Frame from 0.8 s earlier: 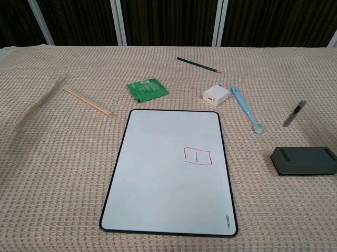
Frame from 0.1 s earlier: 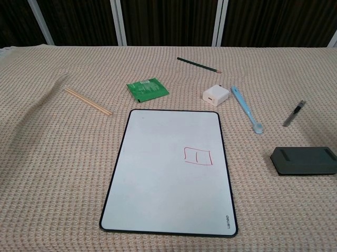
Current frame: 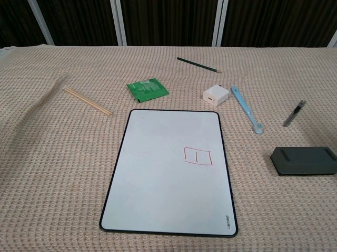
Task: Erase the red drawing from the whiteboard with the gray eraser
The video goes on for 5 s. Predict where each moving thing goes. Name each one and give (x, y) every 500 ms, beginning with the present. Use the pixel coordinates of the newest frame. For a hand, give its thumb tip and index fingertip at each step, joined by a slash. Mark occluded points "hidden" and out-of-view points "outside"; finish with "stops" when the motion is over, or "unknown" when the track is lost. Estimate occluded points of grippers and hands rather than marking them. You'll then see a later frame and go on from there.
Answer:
gray eraser: (305, 161) (305, 161) (305, 161) (305, 161) (305, 161) (305, 161) (298, 156) (269, 142) (217, 129) (197, 140) (198, 160)
five-fingered robot hand: outside outside (336, 155)/(315, 91) (328, 164)/(295, 113) (317, 170)/(283, 133) (305, 170)/(281, 145) (295, 164)/(276, 144) (265, 149)/(248, 129) (211, 137)/(198, 118) (190, 148)/(179, 129) (191, 170)/(177, 149)

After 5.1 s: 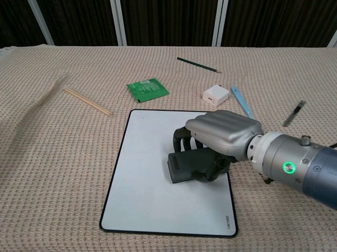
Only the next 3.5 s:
gray eraser: (199, 164) (198, 152) (202, 133) (216, 135) (249, 136) (274, 140) (282, 142) (280, 141)
five-fingered robot hand: (192, 175)/(178, 154) (191, 162)/(179, 141) (195, 141)/(185, 122) (208, 144)/(198, 124) (242, 146)/(229, 125) (269, 152)/(252, 126) (289, 153)/(264, 108) (302, 142)/(274, 82)

